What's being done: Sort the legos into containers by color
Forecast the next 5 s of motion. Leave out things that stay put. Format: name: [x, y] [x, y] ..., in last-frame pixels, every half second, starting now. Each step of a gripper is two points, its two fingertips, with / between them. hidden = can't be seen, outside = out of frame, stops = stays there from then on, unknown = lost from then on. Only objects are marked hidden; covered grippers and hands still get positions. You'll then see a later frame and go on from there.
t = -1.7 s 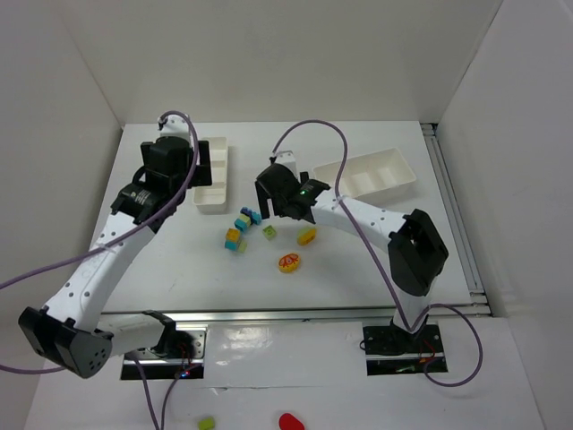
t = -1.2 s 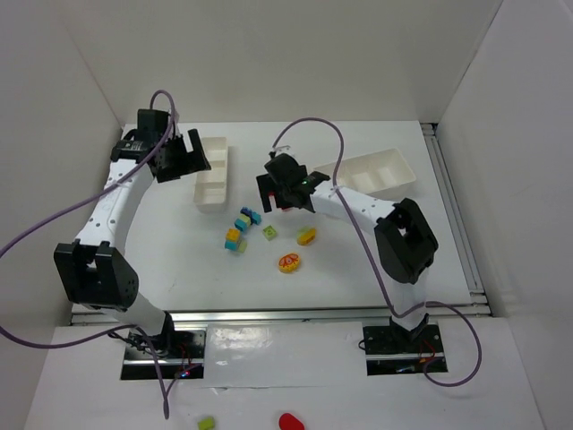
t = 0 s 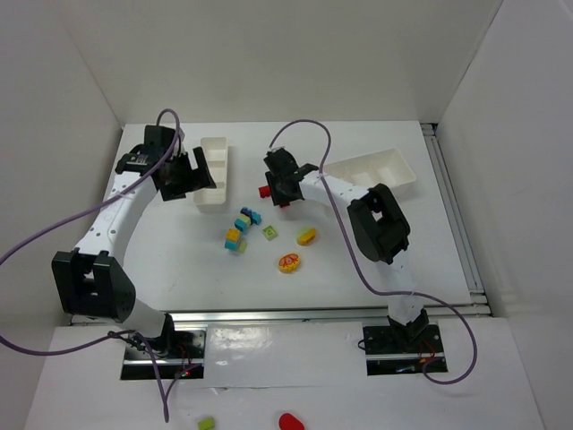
small red brick: [284, 203] hidden [212, 178] [209, 188] [207, 196] [207, 196] hidden hidden [207, 196] stops
long red brick: [269, 191] [269, 191] [269, 191] [269, 191] [269, 191] [269, 191] [269, 191] [260, 182] [231, 178] [208, 189] [206, 192]
robot's left gripper: [186, 195]/[213, 186] [173, 196]/[200, 183] [160, 199]/[185, 180] [163, 201]/[188, 183] [188, 192]/[211, 182] [244, 184]/[269, 189] [251, 187]/[271, 197] [265, 192]/[268, 193] [228, 177]/[233, 177] [206, 196]/[214, 194] [197, 189]/[221, 183]
robot's right gripper: [277, 201]/[286, 198] [257, 176]/[267, 173] [218, 185]/[227, 182] [199, 186]/[220, 179] [259, 184]/[281, 179] [313, 197]/[340, 200] [314, 190]/[341, 194] [308, 197]/[334, 200] [306, 197]/[333, 199] [301, 201]/[331, 201] [297, 227]/[325, 224]

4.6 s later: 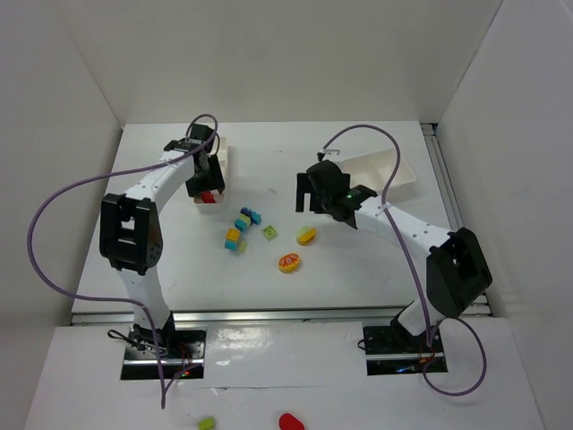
round orange patterned piece: [288, 262] [288, 262] [288, 264] [288, 263] hidden [385, 169] [391, 167] hidden [384, 169] stops
yellow-orange brick: [307, 236] hidden [307, 236] hidden [307, 236] [307, 236] [307, 236] [307, 236] [307, 236] [303, 236] [285, 235]
pale green curved brick: [304, 231] hidden hidden [304, 231] [304, 231] [304, 231] [304, 231] [304, 231] [304, 231] hidden [277, 233]
robot's left gripper: [200, 197]/[219, 192] [199, 179]/[224, 172] [203, 172]/[228, 166] [204, 173]/[229, 167] [205, 176]/[230, 171] [215, 178]/[240, 175] [228, 180]/[253, 180] [272, 197]/[294, 203] [272, 211]/[292, 215] [238, 161]/[263, 159] [213, 175]/[238, 170]
robot's right gripper: [301, 203]/[330, 202] [292, 238]/[321, 233] [278, 276]/[304, 264] [282, 265]/[300, 256] [291, 211]/[312, 206] [371, 164]/[391, 171] [384, 160]/[405, 169] [381, 160]/[404, 172] [321, 211]/[342, 215] [286, 237]/[313, 237] [271, 238]/[296, 232]

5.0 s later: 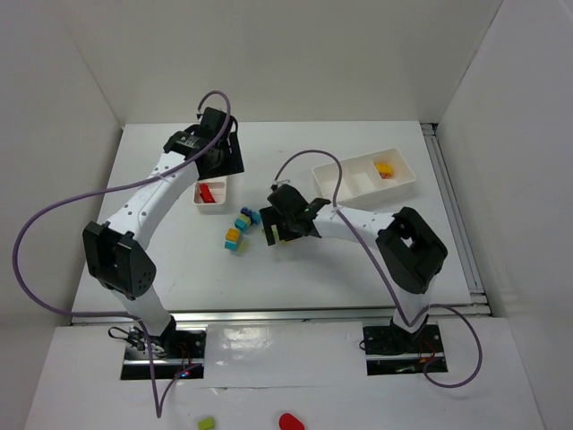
yellow-orange brick: [284, 235] [285, 235] [287, 235] hidden hidden hidden hidden hidden [285, 198] stops
pale green curved brick: [277, 233] [278, 233] [281, 234] [291, 227] hidden hidden hidden [288, 214] [282, 208] [279, 204] [279, 204]
robot's left gripper: [213, 175]/[238, 170] [213, 180]/[237, 175] [214, 182]/[239, 177] [239, 184]/[263, 181] [269, 207]/[282, 202] [278, 217]/[286, 212] [283, 216]/[286, 213] [281, 212]/[284, 209] [274, 201]/[276, 198] stops
robot's right gripper: [271, 238]/[296, 232] [269, 221]/[293, 224] [278, 232]/[292, 233] [283, 222]/[296, 222] [282, 218]/[295, 215] [282, 217]/[295, 214] [282, 218]/[295, 215] [275, 216]/[301, 210] [300, 186]/[319, 187] [285, 202]/[296, 205] [283, 201]/[288, 203]

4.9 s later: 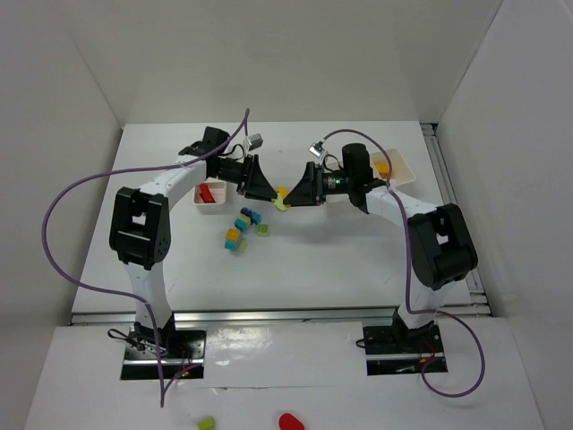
yellow-orange brick: [284, 197] [287, 199] [318, 183] [381, 171] [389, 175] [391, 178] [391, 178] hidden [391, 178] stops
pale green curved brick: [278, 203] [282, 205] [278, 201] [286, 202] [305, 188] [327, 180] [335, 185] [336, 193] stops
robot's left gripper: [275, 200]/[276, 197] [276, 201]/[278, 199] [271, 198]/[274, 195] [279, 199]/[284, 197] [303, 178]/[308, 177] [322, 171]/[328, 170] [325, 177]/[339, 175] [270, 159]/[291, 156] [194, 180]/[217, 172] [194, 181]/[216, 173] [207, 182]/[230, 176]
robot's right gripper: [283, 201]/[288, 203] [288, 201]/[291, 203] [318, 184]/[326, 187] [379, 160]/[389, 165] [387, 162]/[406, 171] [389, 161]/[410, 175] [395, 163]/[419, 178] [307, 198]/[334, 198] [259, 230]/[286, 224] [261, 229]/[274, 227] [293, 194]/[304, 194]

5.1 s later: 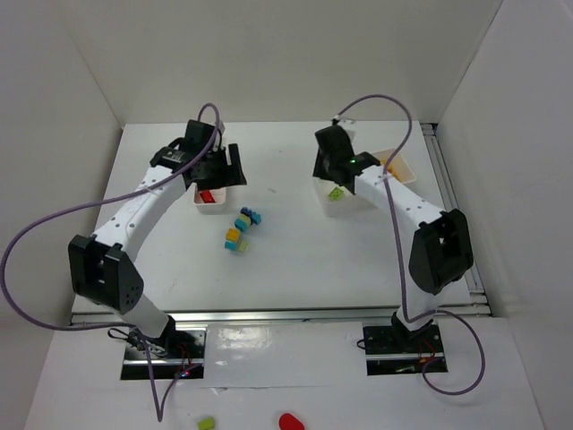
dark blue brick: [248, 213] [248, 213] [248, 213] hidden [261, 211] [264, 208] [274, 194] [275, 194] [277, 190] [291, 200] [295, 198]
teal brick: [256, 218] [256, 218] [256, 218] hidden [267, 211] [270, 208] [280, 194] [282, 194] [285, 193] [299, 204] [304, 202]
teal and pale green brick stack: [243, 222] [243, 222] [243, 222] [245, 224] [252, 220] [258, 216] [273, 204] [274, 205] [275, 209] [266, 209] [255, 215]
robot's left gripper: [219, 186]/[243, 182] [230, 202]/[256, 202] [223, 215]/[249, 218] [236, 228]/[253, 232] [249, 221]/[258, 223] [252, 218]/[259, 220] [267, 210]/[273, 210] [268, 212]/[273, 212] [270, 217]/[275, 217] [259, 215]/[265, 215] [247, 208]/[266, 207]
robot's right gripper: [319, 171]/[329, 173] [324, 177]/[348, 181] [284, 193]/[306, 188] [287, 192]/[309, 188] [290, 194]/[312, 190] [297, 200]/[317, 197] [280, 207]/[297, 198] [283, 203]/[295, 198] [285, 201]/[291, 199] [300, 211]/[307, 209] [304, 209]/[310, 207]

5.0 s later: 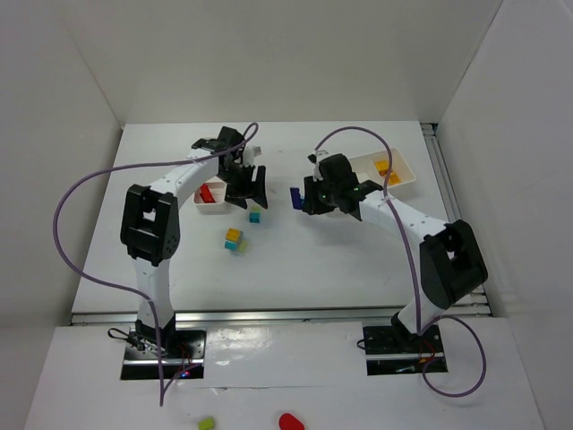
dark blue brick: [295, 198] [295, 199] [294, 200] [293, 202] [286, 200] [262, 191] [226, 171] [211, 169] [216, 171] [216, 171] hidden
teal brick: [304, 202] [303, 203] [302, 204] [300, 205] hidden [297, 196] [300, 191] [337, 171] [358, 168] hidden [363, 175]
robot's left gripper: [247, 208]/[266, 207] [273, 201]/[287, 197] [284, 198]/[295, 195] [289, 201]/[297, 199] [289, 201]/[296, 200] [266, 193]/[273, 191] [215, 167]/[222, 164] [203, 168]/[214, 162] [200, 162]/[221, 152] [248, 186]/[272, 185] [240, 195]/[267, 195]
robot's right gripper: [304, 209]/[310, 207] [302, 209]/[309, 208] [302, 210]/[308, 208] [300, 213]/[306, 211] [301, 210]/[307, 209] [301, 201]/[307, 201] [303, 197]/[309, 196] [341, 177]/[348, 178] [361, 176]/[368, 178] [367, 177]/[375, 180] [362, 162]/[380, 168]

